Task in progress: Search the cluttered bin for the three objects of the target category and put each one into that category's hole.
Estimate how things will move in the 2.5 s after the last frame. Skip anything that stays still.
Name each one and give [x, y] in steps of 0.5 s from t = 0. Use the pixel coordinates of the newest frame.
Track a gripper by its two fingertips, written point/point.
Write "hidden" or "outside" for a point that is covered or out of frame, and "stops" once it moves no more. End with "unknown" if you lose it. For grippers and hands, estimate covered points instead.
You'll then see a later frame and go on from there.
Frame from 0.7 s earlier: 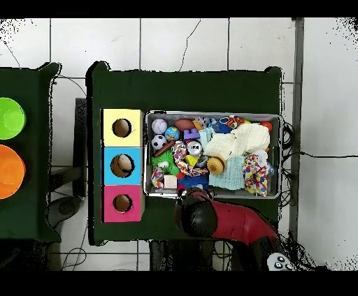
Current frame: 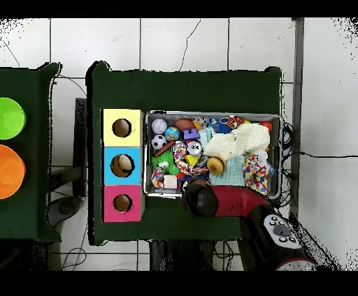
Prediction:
robot gripper: [186, 184]/[211, 185] [183, 180]/[206, 182] [181, 180]/[202, 181] [181, 181]/[199, 182] [185, 182]/[195, 182] [187, 181]/[195, 182]

